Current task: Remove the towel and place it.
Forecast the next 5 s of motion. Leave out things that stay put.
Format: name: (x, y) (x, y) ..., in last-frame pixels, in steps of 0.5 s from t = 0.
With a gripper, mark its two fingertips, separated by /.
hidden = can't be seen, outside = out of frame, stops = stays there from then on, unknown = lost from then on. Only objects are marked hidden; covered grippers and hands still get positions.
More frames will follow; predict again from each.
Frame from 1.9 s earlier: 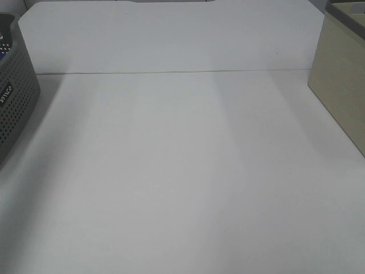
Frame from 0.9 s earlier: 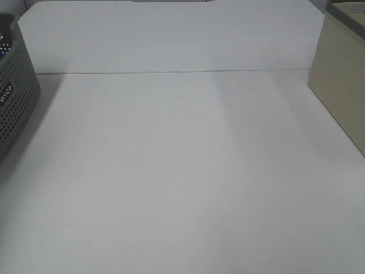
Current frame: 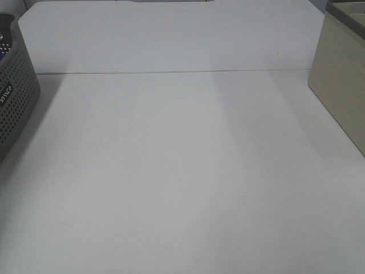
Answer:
blue towel: (2, 56) (2, 56) (2, 56) (2, 56) (2, 56) (19, 50) (38, 42) (53, 53) (74, 56) (103, 63) (105, 62)
right gripper: outside outside outside outside outside outside outside outside (295, 97)/(330, 73) (242, 86)/(266, 63) (170, 108)/(193, 83)

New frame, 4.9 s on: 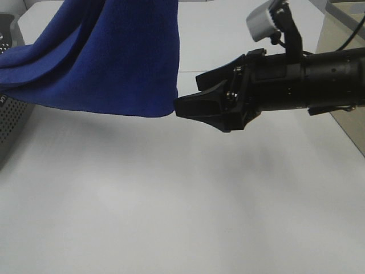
blue towel: (104, 62) (107, 64) (115, 65) (156, 73) (233, 80) (228, 79) (202, 78) (194, 75) (173, 56) (150, 43) (157, 53)
right gripper: (175, 107)/(197, 82) (145, 113)/(165, 91) (160, 108)/(167, 99) (243, 68)/(242, 62) outside outside outside outside outside outside outside

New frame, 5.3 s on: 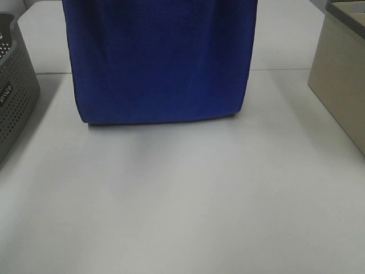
blue towel: (161, 59) (165, 57) (173, 42) (174, 40) (176, 50) (181, 71) (184, 106) (189, 150) (190, 177) (195, 187) (201, 192)
left gripper: outside outside outside outside outside (66, 68)/(72, 67) (54, 116)/(61, 114) (36, 205)/(44, 202) (37, 262)/(46, 262) outside outside
right gripper: outside outside outside outside (262, 18)/(266, 18) (279, 47)/(284, 47) (298, 121)/(303, 122) (310, 210)/(316, 210) (326, 248)/(333, 249) outside outside

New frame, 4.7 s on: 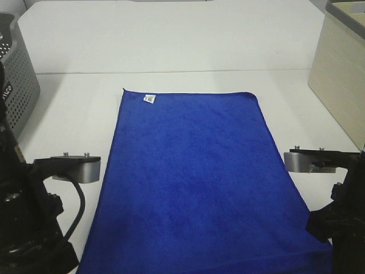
left gripper: outside outside outside outside outside outside outside (90, 142)/(112, 146) (77, 102)/(99, 101) (95, 97)/(114, 95) (102, 105)/(124, 102)
right gripper: outside outside outside outside outside outside outside (275, 112)/(310, 110) (257, 72)/(286, 78) (248, 90)/(272, 95) (248, 95)/(269, 100)

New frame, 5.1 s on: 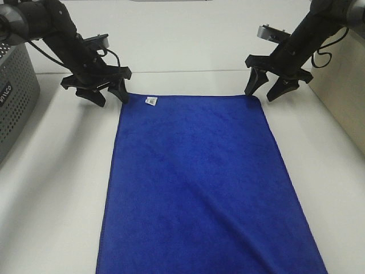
blue towel: (202, 193) (202, 193) (202, 193) (202, 193) (202, 193) (202, 193) (202, 193) (196, 186) (196, 182) (196, 180) (197, 177)
left gripper: (103, 106)/(125, 103) (108, 107)/(130, 102) (113, 107)/(135, 102) (116, 106)/(137, 102) (121, 106)/(140, 101) (136, 107)/(143, 105) (138, 108)/(142, 106) (135, 86)/(138, 84) (137, 76)/(140, 74) (141, 71)/(144, 68) (144, 65)/(148, 62)
right gripper: (248, 95)/(269, 100) (250, 99)/(271, 105) (251, 102)/(271, 107) (245, 99)/(265, 105) (239, 98)/(259, 104) (233, 100)/(243, 102) (238, 102)/(242, 104) (242, 92)/(245, 93) (238, 82)/(242, 83) (234, 73)/(236, 75) (229, 63)/(231, 66)

